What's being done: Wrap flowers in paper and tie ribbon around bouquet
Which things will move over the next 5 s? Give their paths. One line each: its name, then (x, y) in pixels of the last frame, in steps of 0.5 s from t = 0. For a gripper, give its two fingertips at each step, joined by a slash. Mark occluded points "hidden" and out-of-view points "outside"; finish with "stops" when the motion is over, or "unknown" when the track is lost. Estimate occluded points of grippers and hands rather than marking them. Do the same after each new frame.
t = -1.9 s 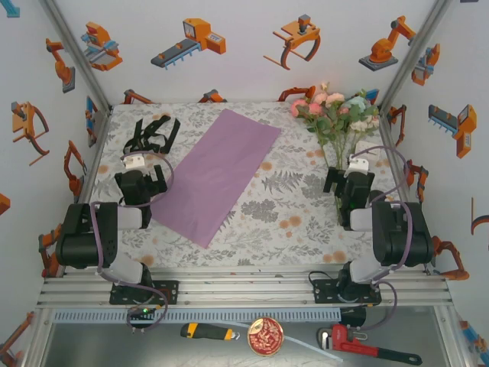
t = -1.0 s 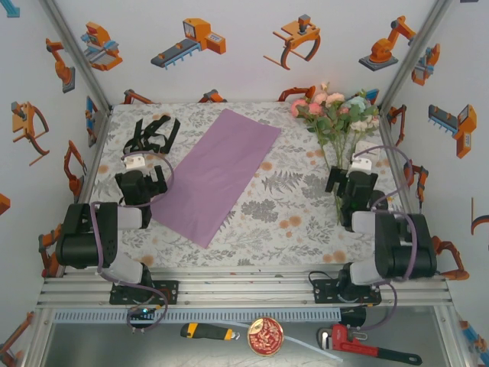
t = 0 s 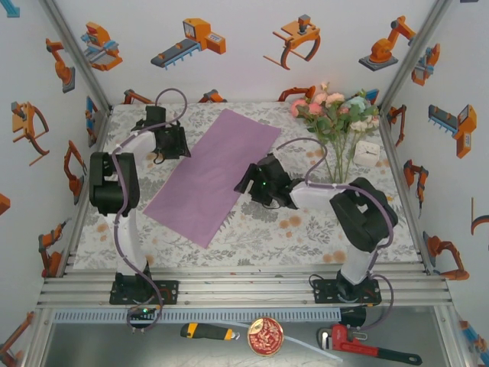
pink and purple wrapping paper: (214, 177) (213, 177) (212, 176) (211, 175) (211, 175) (210, 175) (198, 176) (199, 177) (203, 178) (211, 179) (219, 180)
robot's left gripper: (178, 146)/(188, 144) (186, 144)/(194, 143) (185, 145)/(195, 144) (184, 145)/(196, 143) (184, 145)/(194, 144) (189, 144)/(191, 144) (201, 130)/(201, 130) (214, 130)/(214, 130) (218, 130)/(218, 130) (206, 128)/(212, 125) (178, 183)/(179, 182)
robot's right gripper: (244, 180)/(257, 188) (240, 173)/(251, 180) (239, 172)/(249, 179) (239, 172)/(249, 178) (238, 171)/(248, 178) (237, 170)/(247, 177) (226, 163)/(237, 168) (237, 185)/(254, 182) (218, 173)/(230, 170) (229, 169)/(229, 169) (240, 171)/(240, 171)

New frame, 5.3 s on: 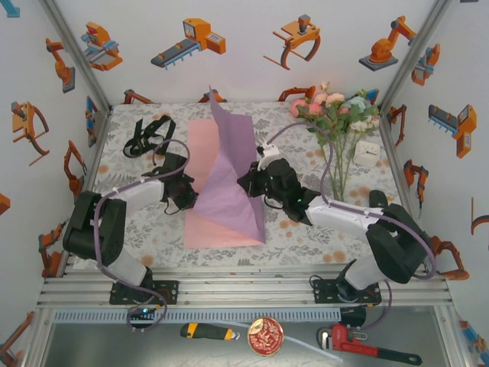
pink and purple wrapping paper: (224, 180) (236, 176) (242, 180) (244, 187) (244, 185) (244, 178) (244, 180) (242, 181) stops
robot's left gripper: (191, 195)/(191, 195) (185, 187)/(185, 187) (171, 185)/(174, 183) (189, 194)/(190, 194) (184, 193)/(184, 193) (177, 162)/(177, 162) (173, 179)/(175, 178) (174, 180)/(176, 179) (167, 176)/(171, 174) (186, 171)/(205, 168) (171, 179)/(194, 189)
robot's right gripper: (242, 169)/(242, 169) (281, 181)/(281, 181) (316, 194)/(331, 197) (296, 171)/(300, 171) (301, 193)/(301, 193) (282, 219)/(282, 219) (303, 189)/(303, 189) (296, 193)/(296, 193) (296, 199)/(296, 199) (343, 138)/(352, 142) (338, 136)/(347, 137)

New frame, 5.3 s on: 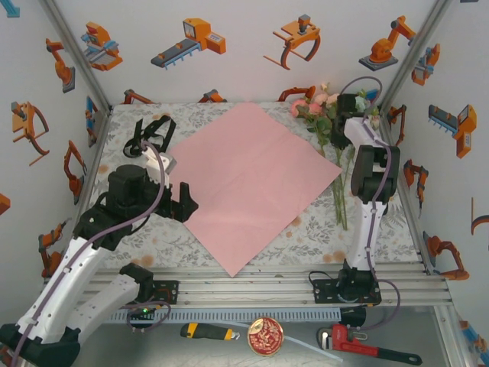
peach flower stem: (335, 142) (296, 130) (257, 118) (209, 121) (210, 137) (210, 144) stops
light blue flower stem: (351, 148) (351, 148) (351, 148) (351, 148) (351, 148) (351, 148) (351, 148) (351, 148) (353, 148) (357, 137) (326, 118)
robot's left gripper: (171, 180)/(194, 190) (166, 179)/(190, 189) (184, 185)/(201, 200) (182, 186)/(200, 200) (180, 186)/(198, 199) (179, 187)/(198, 199) (182, 186)/(200, 201) stops
robot's right gripper: (340, 137)/(342, 137) (354, 121)/(354, 121) (295, 101)/(295, 101) (211, 119)/(211, 119) (212, 132)/(216, 132) (229, 125)/(235, 125) (330, 119)/(343, 123) (351, 136)/(360, 141) (350, 134)/(354, 136) (358, 129)/(358, 129) (347, 86)/(347, 86)

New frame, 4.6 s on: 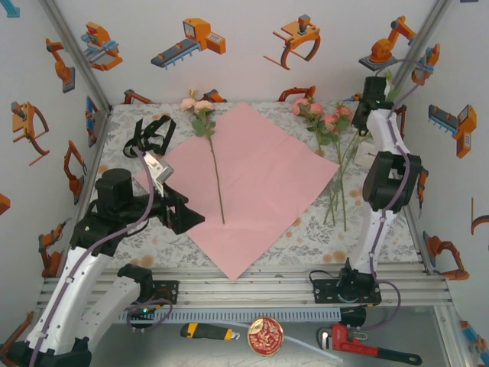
light blue flower stem: (359, 132) (315, 113) (248, 127) (228, 140) stops
white flower stem: (352, 156) (352, 158) (352, 158) (352, 158) (352, 158) (352, 158) (352, 158) (353, 156) (354, 153) (323, 138) (277, 121)
robot's left gripper: (185, 187)/(201, 203) (184, 185)/(199, 202) (179, 182)/(196, 197) (177, 181)/(194, 196) (178, 181)/(195, 196) (181, 183)/(196, 200) (181, 183)/(196, 199) (180, 182)/(195, 199) (178, 182)/(194, 198) stops
robot's right gripper: (365, 118)/(365, 118) (327, 91)/(327, 91) (246, 118)/(246, 118) (226, 129)/(230, 130) (229, 128)/(241, 131) (304, 114)/(321, 118) (355, 146)/(365, 153) (353, 150)/(359, 155) (355, 152)/(356, 153) (363, 110)/(363, 110) (278, 112)/(278, 112)

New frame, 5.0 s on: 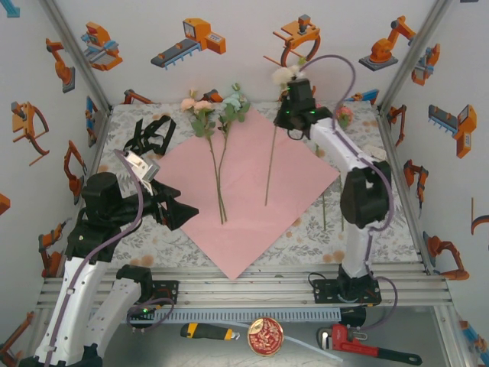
white flower stem: (280, 119) (235, 139) (239, 146) stops
coral pink flower stem: (338, 155) (338, 155) (338, 155) (338, 155) (338, 155) (338, 155) (338, 155) (334, 131) (304, 126) (263, 143) (254, 147)
robot's right gripper: (282, 111)/(282, 111) (237, 131)/(237, 131) (236, 136)/(245, 138) (290, 103)/(303, 106) (339, 128)/(353, 132) (337, 145)/(349, 148) (338, 146)/(342, 147) (352, 122)/(353, 122) (284, 120)/(285, 121) (257, 134)/(260, 136) (262, 124)/(276, 126)

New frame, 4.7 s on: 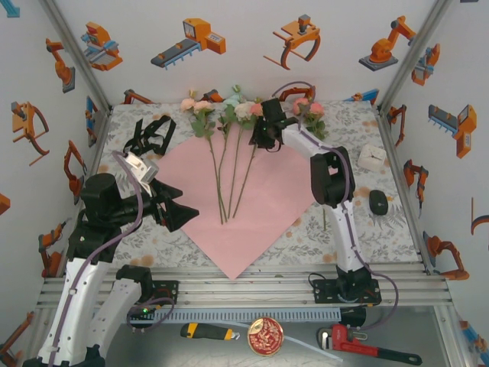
pink flower stem: (315, 148) (315, 148) (315, 148) (315, 148) (315, 148) (324, 139) (326, 126) (293, 133) (264, 147) stops
robot's left gripper: (178, 180)/(193, 197) (178, 180)/(193, 197) (178, 180)/(193, 197) (178, 180)/(193, 196) (178, 180)/(193, 196) (178, 180)/(193, 196) (176, 179)/(192, 195) (176, 179)/(192, 195) (176, 180)/(192, 195) (175, 180)/(192, 195) (168, 179)/(188, 189)
robot's right gripper: (254, 133)/(262, 136) (282, 114)/(298, 115) (321, 128)/(333, 128) (314, 137)/(322, 137) (314, 136)/(321, 137) (327, 134)/(327, 134) (338, 104)/(338, 104) (293, 119)/(293, 119) (274, 139)/(274, 139) (268, 137)/(273, 141) (278, 116)/(291, 123)

